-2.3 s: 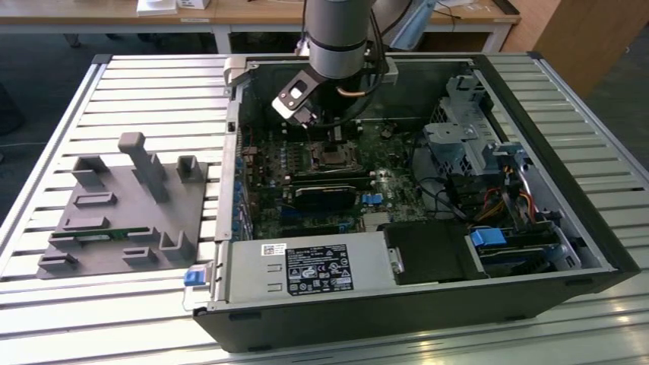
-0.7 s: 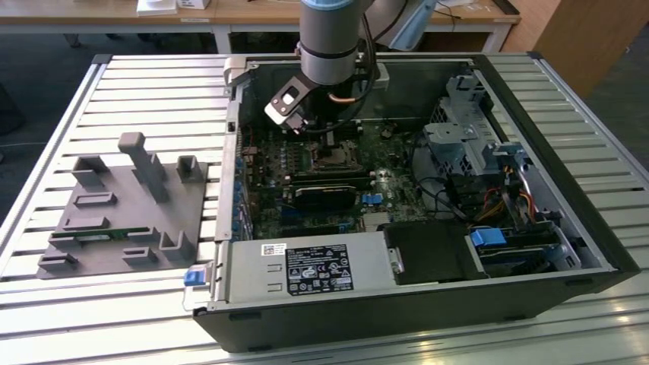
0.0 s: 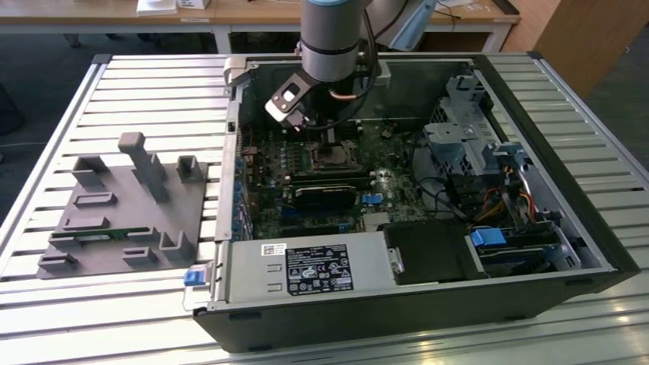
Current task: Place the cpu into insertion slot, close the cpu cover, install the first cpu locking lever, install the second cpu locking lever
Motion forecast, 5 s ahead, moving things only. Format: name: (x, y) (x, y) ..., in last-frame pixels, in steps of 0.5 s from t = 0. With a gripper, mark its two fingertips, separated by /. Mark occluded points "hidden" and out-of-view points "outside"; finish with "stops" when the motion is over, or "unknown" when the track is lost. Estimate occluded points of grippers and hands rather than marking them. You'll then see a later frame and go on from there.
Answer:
gripper: (325, 152)/(325, 152) (325, 151)/(325, 151) (328, 151)/(328, 151) (330, 151)/(330, 151) (331, 151)/(331, 151) (331, 151)/(331, 151) (331, 150)/(331, 150) (332, 148)/(332, 148) (332, 145)/(332, 145) (332, 141)/(332, 140) (333, 135)/(333, 135)

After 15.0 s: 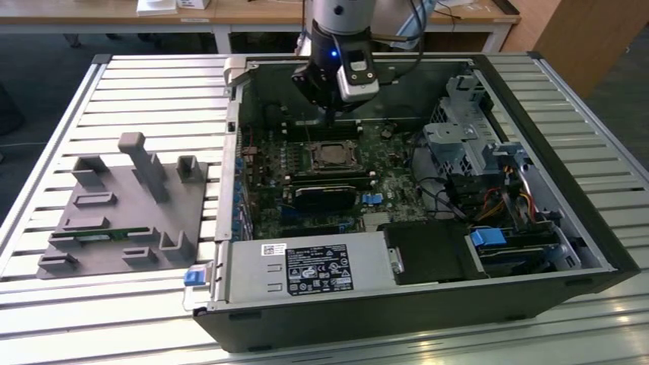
gripper: (330, 124)/(329, 124) (330, 124)/(329, 124) (331, 125)/(330, 125) (331, 125)/(330, 125) (330, 125)/(330, 125) (324, 126)/(323, 126) (312, 127)/(311, 127) (304, 128)/(304, 128) (299, 128)/(299, 128) (298, 125)/(297, 125) (297, 123)/(297, 123)

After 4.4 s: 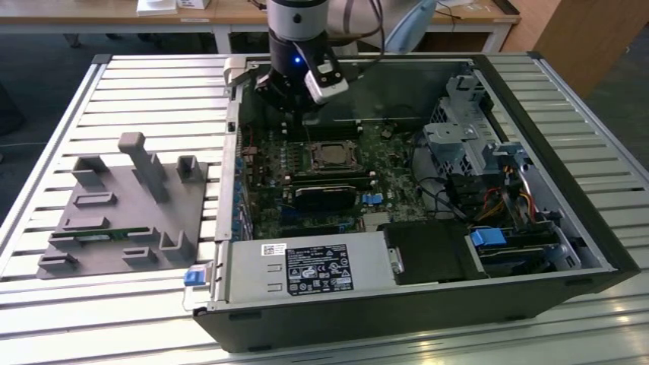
thin metal CPU locking lever: (307, 129) (307, 129) (308, 129) (310, 128) (320, 132) (328, 135) stops
gripper: (298, 126)/(298, 126) (297, 123)/(297, 123) (297, 122)/(297, 122) (303, 121)/(303, 121) (314, 121)/(313, 121) (320, 121)/(319, 121) (320, 121)/(319, 121) (321, 124)/(321, 124) (325, 126)/(324, 126) stops

